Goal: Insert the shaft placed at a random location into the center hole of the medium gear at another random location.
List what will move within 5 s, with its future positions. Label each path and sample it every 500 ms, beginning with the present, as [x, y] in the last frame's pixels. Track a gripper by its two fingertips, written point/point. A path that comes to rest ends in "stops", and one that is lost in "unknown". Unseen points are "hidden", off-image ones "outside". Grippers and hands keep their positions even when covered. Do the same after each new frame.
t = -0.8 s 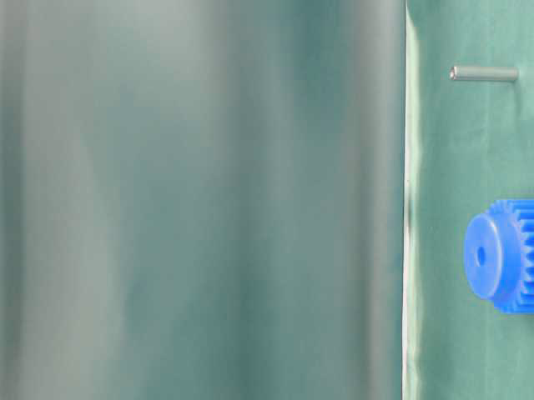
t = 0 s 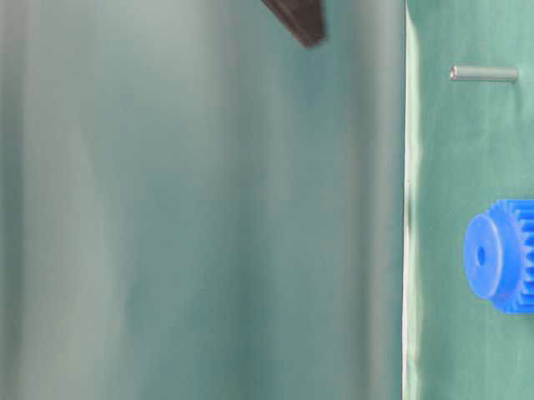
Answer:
silver metal shaft: [485, 73] [485, 73] [485, 73] [486, 73] [453, 85] [410, 99] [411, 185] [419, 252] [445, 256] [471, 255] [496, 256]
black robot gripper: [315, 43]/[307, 37] [425, 78]/[404, 71] [468, 89]/[448, 84] [465, 84]/[456, 81] [431, 94]/[425, 92] [388, 108]/[383, 105] [387, 195]/[382, 192] [394, 264]/[388, 260] [420, 267]/[414, 263] [446, 266]/[440, 262] [472, 268]/[465, 264]

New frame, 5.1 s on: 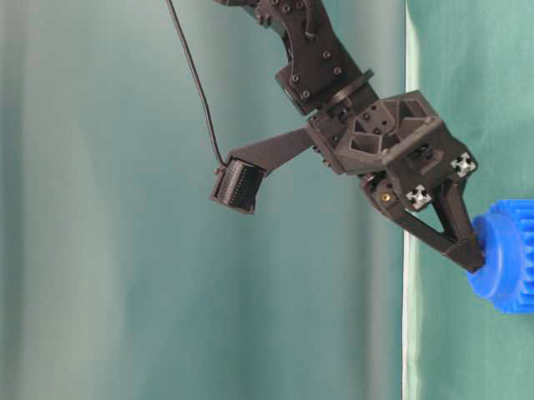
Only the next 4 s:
black robot gripper: [478, 269]/[471, 264] [478, 270]/[471, 265] [487, 275]/[463, 261] [439, 272]/[416, 256] [397, 207]/[377, 196] [393, 174]/[374, 166] [398, 154]/[378, 149] stops

